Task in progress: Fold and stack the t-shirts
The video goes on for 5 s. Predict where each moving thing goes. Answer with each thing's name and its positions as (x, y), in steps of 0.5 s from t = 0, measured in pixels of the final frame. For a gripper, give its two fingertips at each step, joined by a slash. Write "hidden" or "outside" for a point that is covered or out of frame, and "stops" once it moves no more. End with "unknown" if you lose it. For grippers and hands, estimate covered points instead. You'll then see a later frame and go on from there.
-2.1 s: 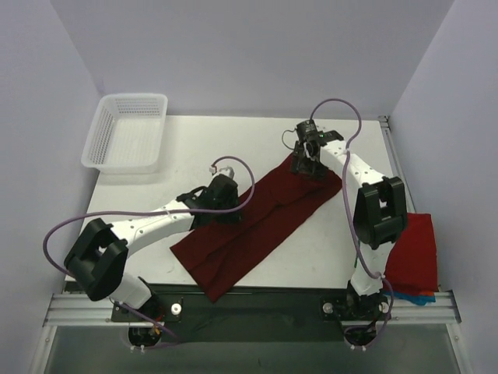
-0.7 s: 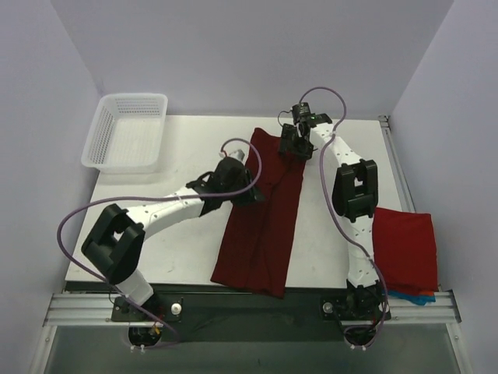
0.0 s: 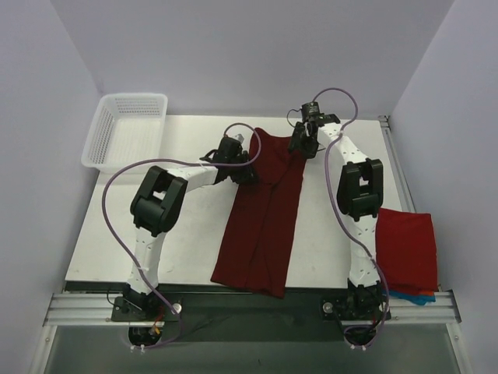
dark red t-shirt: (262, 216) (259, 217) (259, 217) (259, 217) (259, 217) (258, 212) (254, 199) (252, 190) stops
robot's left gripper: (253, 180)/(257, 178) (247, 183)/(251, 181) (247, 179)/(251, 177) (258, 171)/(262, 170) (257, 175)/(261, 174) (257, 175)/(261, 174) (254, 166)/(257, 164) (249, 142)/(260, 134) (233, 157)/(242, 151) (236, 219)/(245, 218) (240, 237)/(248, 239)
robot's right gripper: (290, 154)/(301, 158) (288, 161)/(296, 164) (289, 148)/(297, 151) (279, 146)/(286, 149) (277, 153)/(284, 156) (284, 154)/(286, 155) (287, 142)/(295, 145) (285, 203)/(294, 205) (273, 240)/(284, 240) (270, 252)/(280, 253) (277, 253)/(280, 253)

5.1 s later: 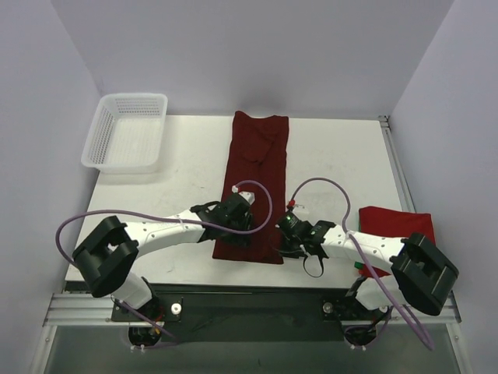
robot's left gripper: (240, 242)/(249, 244) (246, 249)/(246, 249) (245, 240)/(245, 240) (226, 234)/(226, 234) (226, 234)/(226, 234) (225, 234)/(225, 234) (225, 235)/(225, 235) (225, 236)/(225, 236) (228, 237)/(228, 237) (245, 240)/(245, 240) (249, 248)/(260, 248)
robot's right gripper: (279, 253)/(281, 253) (280, 252)/(287, 254) (276, 252)/(284, 252) (243, 249)/(250, 248) (243, 251)/(250, 249) (246, 253)/(250, 253) (246, 252)/(248, 251) (241, 252)/(248, 251) (258, 242)/(261, 242) (266, 254)/(268, 254) (267, 253)/(271, 253)

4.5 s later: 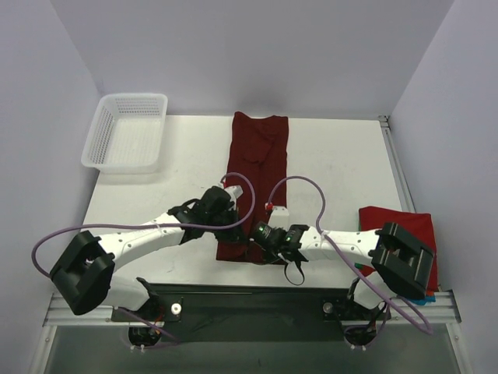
dark red t-shirt: (255, 191) (255, 191) (255, 191) (255, 191) (255, 191) (255, 196) (255, 201) (254, 192) (254, 181) (255, 175) (255, 173)
robot's left gripper: (246, 241)/(246, 241) (249, 247)/(260, 248) (215, 238)/(225, 236) (212, 257)/(222, 255) (216, 253)/(225, 252) (223, 258)/(223, 258) (222, 271)/(222, 271) (231, 219)/(231, 219) (231, 189)/(231, 189) (230, 178)/(230, 178) (218, 174)/(228, 166)
robot's right gripper: (266, 254)/(268, 254) (266, 253)/(271, 253) (285, 258)/(294, 260) (284, 261)/(292, 264) (279, 257)/(286, 261) (283, 259)/(285, 260) (287, 274)/(290, 274) (278, 219)/(281, 220) (277, 189)/(280, 190) (280, 176)/(282, 177) (279, 164)/(291, 171)

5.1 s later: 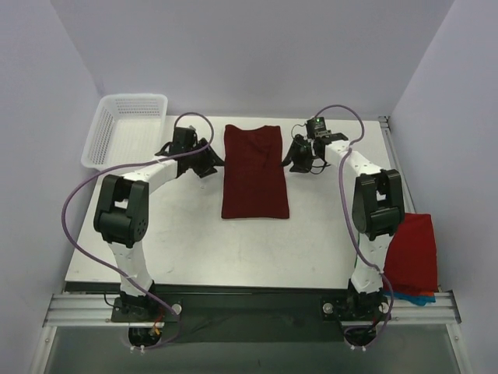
dark red t-shirt: (254, 173) (254, 173) (254, 171) (254, 175) (253, 197) (253, 208) (256, 208) (259, 207) stops
robot's left gripper: (217, 170)/(225, 164) (250, 170)/(250, 170) (240, 173)/(240, 173) (235, 181)/(235, 181) (232, 208)/(232, 208) (225, 218)/(225, 218) (224, 211)/(224, 211) (223, 208)/(223, 208) (221, 205)/(221, 205) (216, 212)/(221, 209) (217, 249)/(228, 245)
robot's right gripper: (282, 165)/(290, 170) (256, 166)/(259, 168) (260, 171)/(262, 173) (263, 175)/(265, 177) (260, 197)/(262, 198) (259, 213)/(261, 214) (266, 211)/(268, 212) (280, 203)/(282, 205) (285, 203)/(286, 205) (290, 198)/(294, 204) (304, 239)/(312, 244)

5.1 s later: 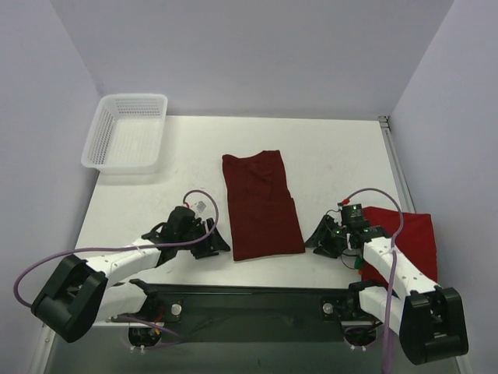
dark red t-shirt: (261, 206) (261, 206) (261, 206) (261, 206) (261, 212) (261, 227) (262, 223) (262, 211) (258, 197) stops
robot's left gripper: (218, 252)/(229, 248) (232, 259)/(240, 256) (230, 259)/(238, 256) (234, 258)/(239, 255) (237, 263)/(237, 263) (226, 275)/(226, 275) (227, 251)/(227, 251) (227, 203)/(227, 203) (225, 172)/(231, 166) (216, 169)/(221, 164) (229, 172)/(230, 172)
robot's right gripper: (305, 244)/(314, 250) (303, 253)/(312, 259) (301, 246)/(309, 252) (299, 245)/(305, 249) (301, 255)/(302, 256) (303, 273)/(305, 274) (307, 252)/(309, 253) (300, 196)/(302, 197) (288, 162)/(295, 167) (287, 177)/(301, 184) (261, 193)/(275, 196)

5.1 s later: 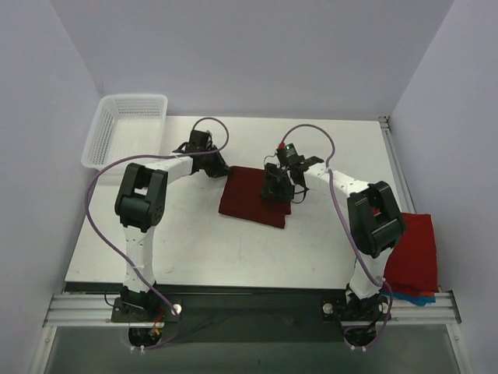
dark red t-shirt: (256, 196) (255, 196) (256, 195) (259, 194) (260, 195) (266, 195) (269, 195) (284, 195) (322, 196) (366, 201) (383, 192)
robot's left gripper: (231, 173)/(232, 172) (226, 170)/(232, 166) (226, 198)/(229, 197) (229, 203)/(231, 202) (234, 204)/(239, 203) (252, 211)/(256, 211) (252, 211)/(256, 211) (240, 196)/(244, 196) (233, 193)/(237, 193) (234, 190)/(238, 190) (234, 188)/(239, 187)
robot's right gripper: (261, 196)/(275, 199) (263, 202)/(277, 205) (271, 192)/(286, 197) (283, 193)/(299, 200) (282, 195)/(298, 201) (279, 194)/(294, 201) (286, 201)/(288, 202) (307, 206)/(310, 207) (346, 190)/(349, 193) (379, 187)/(383, 189) (399, 176)/(403, 179)

